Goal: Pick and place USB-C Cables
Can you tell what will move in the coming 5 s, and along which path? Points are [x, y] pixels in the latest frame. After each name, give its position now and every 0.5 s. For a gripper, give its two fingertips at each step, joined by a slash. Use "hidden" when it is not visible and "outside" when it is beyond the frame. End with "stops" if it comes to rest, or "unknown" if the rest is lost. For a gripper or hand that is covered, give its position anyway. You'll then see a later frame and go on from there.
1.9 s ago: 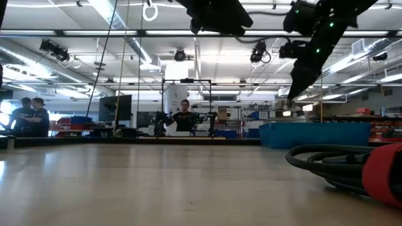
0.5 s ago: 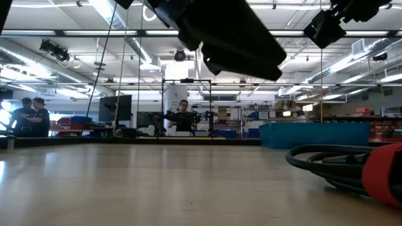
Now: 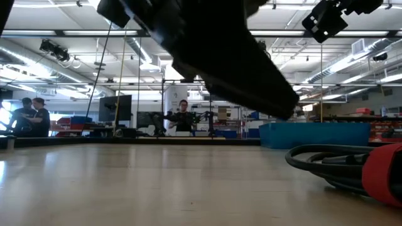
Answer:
coiled black cable with red strap: [372, 172] [372, 172] [373, 172] [372, 172] [374, 172] [377, 172] [311, 142] [256, 115] [251, 106] [276, 107] [285, 112]
robot's left gripper: [288, 115]/[292, 105] [235, 109]/[232, 109] [193, 83]/[193, 79] [191, 67]/[199, 54] [215, 36]/[227, 10] [226, 14]/outside [226, 13]/outside outside outside outside [248, 39]/[255, 33]
robot's right gripper: outside/[322, 27] outside/[344, 39] outside/[346, 16] outside/[359, 102] outside/[345, 141] outside/[346, 164] [341, 175]/[316, 161] [268, 123]/[257, 118] [255, 109]/[253, 107] [284, 109]/[284, 107] [292, 115]/[293, 113]

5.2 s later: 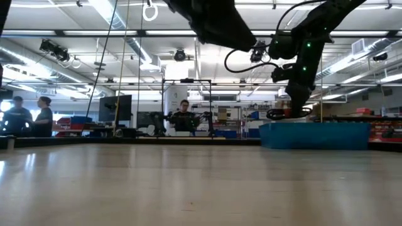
robot's left gripper: [250, 49]/[255, 43] [262, 62]/[268, 58] [264, 65]/[269, 61] [262, 67]/[267, 64] [262, 67]/[267, 64] [262, 67]/[267, 64] [262, 67]/[267, 64] [262, 67]/[267, 64] [272, 57]/[277, 49] [292, 4]/outside [224, 3]/[224, 3]
robot's right gripper: [293, 116]/[294, 114] [293, 117]/[294, 115] [293, 117]/[294, 115] [296, 119]/[299, 116] [322, 121]/[318, 120] [324, 128]/[320, 127] [319, 133]/[317, 132] [317, 133]/[317, 133] [309, 131]/[309, 131] [316, 130]/[316, 130] [320, 128]/[320, 128]

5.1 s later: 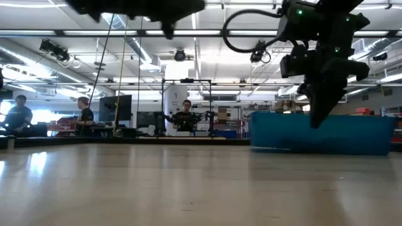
blue plastic bin: [322, 134] [286, 135] [256, 130] [225, 126] [215, 128] [211, 133] stops
robot's left gripper: [208, 3]/[208, 3] [164, 4]/[164, 4] [147, 4]/[147, 4] outside outside outside outside outside outside outside outside
robot's right gripper: [315, 127]/[315, 127] [283, 128]/[282, 128] [247, 123]/[247, 123] [219, 115]/[219, 115] [212, 119]/[212, 120] [203, 123]/[203, 124] [200, 122]/[201, 123] [203, 122]/[202, 122] [203, 121]/[202, 123] [193, 108]/[193, 112] [219, 86]/[217, 91]

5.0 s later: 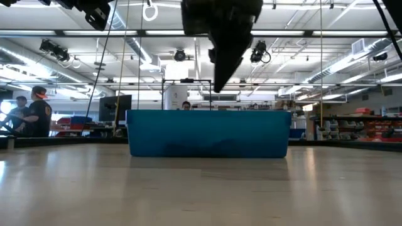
robot's left gripper: outside [121, 2]/[121, 2] [120, 7]/[120, 7] outside [100, 1]/[100, 1] [99, 12]/[98, 12] [104, 20]/[103, 20] [105, 22]/[105, 22] [106, 24]/[106, 24] [108, 42]/[108, 42] [98, 41]/[98, 41]
robot's right gripper: [219, 86]/[217, 91] [252, 68]/[251, 69] [274, 55]/[274, 55] [296, 55]/[296, 55] [305, 45]/[305, 45] [309, 52]/[309, 52] [313, 53]/[313, 53] [313, 43]/[313, 43] [312, 45]/[312, 45] [313, 59]/[313, 59] [320, 57]/[320, 57]

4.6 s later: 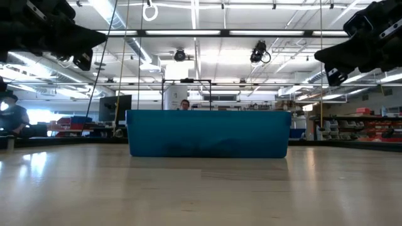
robot's left gripper: [107, 39]/[107, 39] [97, 45]/[97, 44] [102, 38]/[102, 38] [102, 55]/[102, 54] [103, 49]/[102, 48] stops

